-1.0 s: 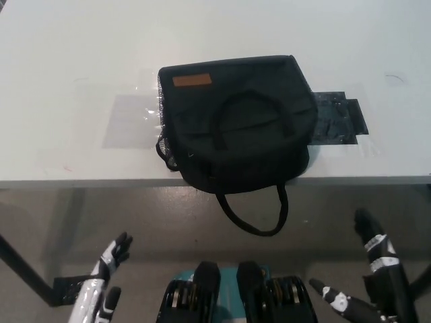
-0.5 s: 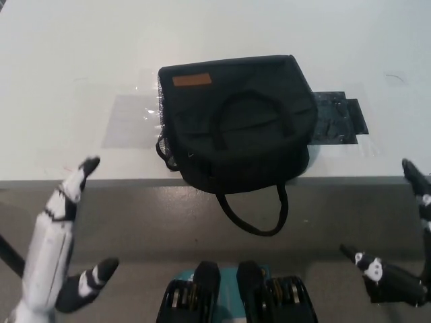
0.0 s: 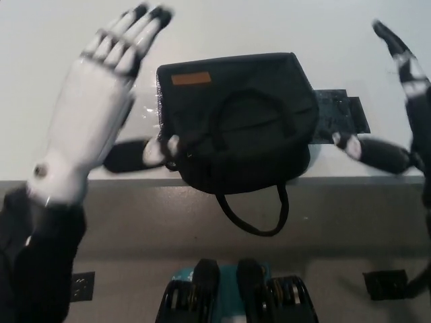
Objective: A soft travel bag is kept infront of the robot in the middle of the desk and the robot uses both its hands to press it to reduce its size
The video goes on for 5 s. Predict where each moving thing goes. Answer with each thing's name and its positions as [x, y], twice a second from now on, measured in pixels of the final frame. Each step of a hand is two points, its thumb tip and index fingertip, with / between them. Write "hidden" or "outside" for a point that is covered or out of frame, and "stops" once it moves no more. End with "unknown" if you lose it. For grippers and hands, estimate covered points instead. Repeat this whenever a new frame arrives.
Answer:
black soft travel bag: [236, 125] [236, 125] [236, 125] [236, 125] [235, 125] [230, 136] [226, 146] [225, 150] [226, 146] [227, 141] [227, 139]
left robot hand: [204, 137]/[168, 13] [244, 65]/[219, 0] [251, 75]/[226, 14] [261, 85]/[236, 35] [260, 101]/[240, 60] [252, 133]/[231, 96] [247, 154]/[225, 117] [246, 159]/[225, 122] [245, 158]/[224, 115] [246, 117]/[224, 61] [234, 57]/[203, 11]
right robot hand: [321, 133]/[376, 24] [278, 102]/[310, 5] [265, 108]/[296, 24] [257, 98]/[289, 23] [247, 105]/[275, 37] [232, 136]/[256, 74] [226, 158]/[246, 98] [226, 162]/[245, 104] [230, 149]/[252, 90] [232, 108]/[259, 32] [265, 63]/[320, 0]

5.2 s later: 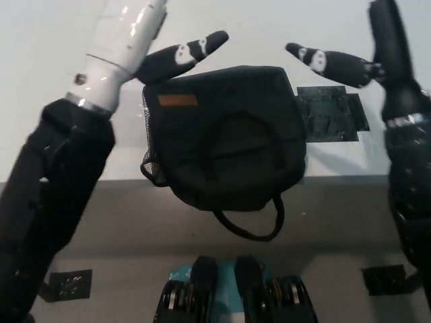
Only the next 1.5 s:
left robot hand: [226, 35]/[189, 0] [155, 205]/[145, 70] [88, 320]/[113, 211] [107, 299]/[114, 240]
right robot hand: [288, 47]/[360, 0] [336, 133]/[424, 0] [359, 258]/[430, 185] [331, 277]/[387, 207]

